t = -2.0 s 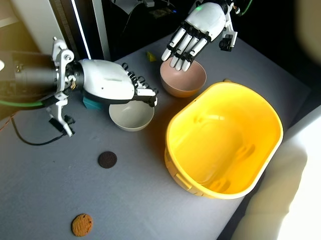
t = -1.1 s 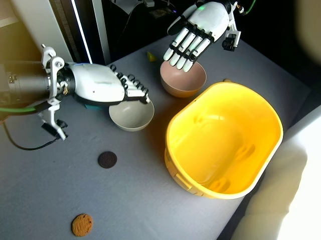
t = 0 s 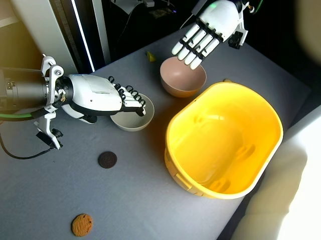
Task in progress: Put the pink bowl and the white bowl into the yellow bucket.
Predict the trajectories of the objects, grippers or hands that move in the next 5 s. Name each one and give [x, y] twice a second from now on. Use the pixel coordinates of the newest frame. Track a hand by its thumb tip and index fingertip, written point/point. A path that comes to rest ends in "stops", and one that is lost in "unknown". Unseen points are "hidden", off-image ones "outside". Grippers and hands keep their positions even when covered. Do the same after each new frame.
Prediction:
pink bowl: [183, 77] [183, 77] [183, 77] [183, 77] [183, 77] [183, 77] [183, 77] [183, 77] [183, 77] [188, 71] [188, 71]
left robot hand: [94, 121]/[142, 115] [94, 124]/[140, 117] [96, 126]/[141, 118] [97, 128]/[140, 121] [98, 131]/[140, 123] [99, 133]/[140, 125] [99, 133]/[140, 125] [99, 134]/[140, 125] [99, 133]/[137, 125] [105, 127]/[120, 128] [107, 127]/[122, 128]
right robot hand: [191, 31]/[174, 53] [183, 29]/[172, 50] [184, 32]/[171, 54] [188, 40]/[173, 61] [192, 48]/[174, 68] [195, 53]/[175, 72] [195, 54]/[175, 73] [195, 54]/[175, 74] [196, 54]/[176, 75] [200, 54]/[187, 65] [199, 54]/[186, 65]

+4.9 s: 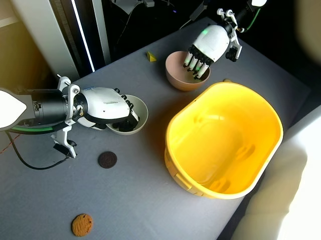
white bowl: [126, 115] [134, 117] [142, 119] [156, 107] [167, 98] [174, 95] [193, 100] [196, 104] [205, 127] [212, 136] [216, 143]
pink bowl: [188, 71] [187, 71] [188, 71] [189, 71] [189, 70] [190, 70] [195, 67] [202, 63] [206, 58] [218, 57] [224, 58]
left robot hand: [105, 127]/[120, 129] [111, 125]/[128, 122] [120, 125]/[138, 120] [135, 118]/[148, 106] [146, 111]/[155, 96] [153, 107]/[161, 90] [169, 116]/[177, 94] [171, 119]/[180, 97] [177, 136]/[190, 119] [182, 140]/[200, 135] [184, 143]/[206, 147]
right robot hand: [200, 54]/[187, 65] [199, 52]/[186, 64] [202, 50]/[188, 59] [204, 49]/[190, 56] [205, 48]/[190, 52] [205, 47]/[190, 49] [210, 44]/[196, 47] [218, 41]/[204, 41] [222, 35]/[209, 34] [232, 34]/[221, 32] [239, 36]/[230, 35]

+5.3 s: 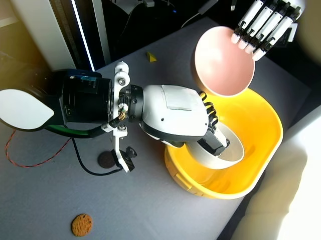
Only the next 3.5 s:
white bowl: [215, 144] [214, 145] [211, 149] [211, 150] [208, 157] [200, 168] stops
pink bowl: [223, 61] [237, 79] [239, 92] [239, 102] [239, 115] [228, 132] [225, 128] [224, 129]
left robot hand: [184, 145]/[206, 149] [183, 145]/[205, 151] [181, 145]/[202, 156] [182, 146]/[202, 158] [182, 146]/[215, 157] [177, 143]/[237, 152] [168, 137]/[229, 141] [161, 130]/[223, 130]
right robot hand: [242, 40]/[234, 40] [252, 53]/[245, 53] [253, 65]/[246, 66] [254, 73]/[245, 76] [247, 70]/[246, 80] [220, 54]/[230, 76] [193, 28]/[191, 49] [183, 13]/[177, 32]

